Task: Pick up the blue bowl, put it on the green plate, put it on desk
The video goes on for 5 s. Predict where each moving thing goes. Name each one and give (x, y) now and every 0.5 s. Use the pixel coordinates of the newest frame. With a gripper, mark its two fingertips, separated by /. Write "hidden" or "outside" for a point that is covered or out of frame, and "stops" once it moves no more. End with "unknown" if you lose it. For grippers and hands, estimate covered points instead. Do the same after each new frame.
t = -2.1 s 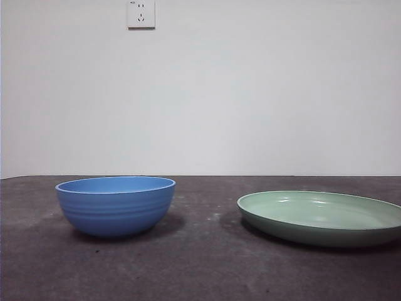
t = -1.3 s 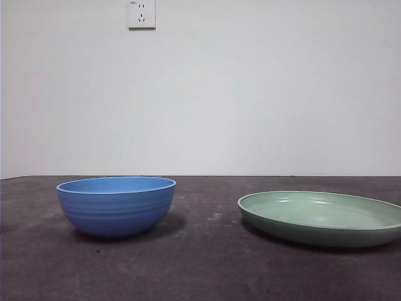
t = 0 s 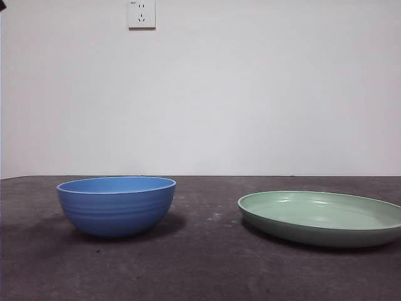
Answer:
blue bowl: (116, 206) (116, 206) (116, 206) (116, 206) (116, 206) (112, 206) (164, 153) (244, 136) (308, 175) (314, 198) (316, 199)
left gripper: outside outside (6, 75)/(44, 42) (42, 148)/(82, 135) (53, 195)/(88, 190) (64, 194)/(77, 193) (117, 143)/(125, 143) (195, 129)/(201, 128) (258, 166)/(264, 165) (260, 182)/(269, 180) (240, 127)/(265, 119)

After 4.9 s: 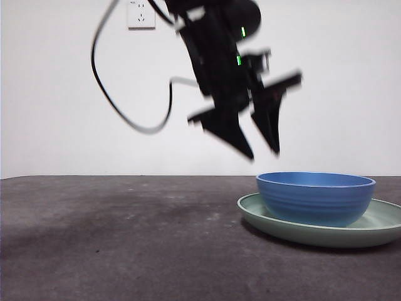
blue bowl: (316, 199) (316, 199) (316, 199) (316, 199) (316, 199) (316, 199) (316, 199) (305, 190) (269, 154) (213, 156) (194, 178)
green plate: (323, 219) (323, 219) (323, 219) (323, 219) (323, 219) (323, 219) (323, 219) (317, 209) (278, 174) (220, 177) (200, 199)
left gripper: (252, 159)/(278, 153) (188, 29)/(211, 15) (119, 26)/(141, 6) (104, 60)/(123, 30) stops
right gripper: outside outside outside outside outside (386, 171)/(400, 178) (383, 208)/(399, 211) (374, 195)/(383, 198) (337, 167)/(343, 169) (282, 170)/(287, 173) (263, 190)/(268, 192)

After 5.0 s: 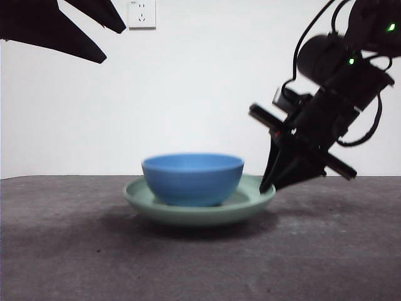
blue bowl: (193, 179) (196, 195) stops
green plate: (199, 200) (202, 214) stops
left gripper: (103, 61)/(123, 31) (103, 61)/(123, 31) (103, 61)/(123, 31) (103, 61)/(123, 31) (103, 61)/(123, 31) (103, 61)/(123, 31) (103, 61)/(123, 31) (105, 58)/(121, 34) (110, 50)/(116, 43) (110, 49)/(115, 42) (89, 13)/(95, 6)
right gripper: (262, 191)/(268, 193) (266, 208)/(273, 209) (260, 203)/(283, 215) (279, 142)/(304, 153) (308, 63)/(333, 79) (345, 22)/(369, 48) (358, 46)/(380, 74) (357, 47)/(375, 69) (360, 53)/(368, 60) stops

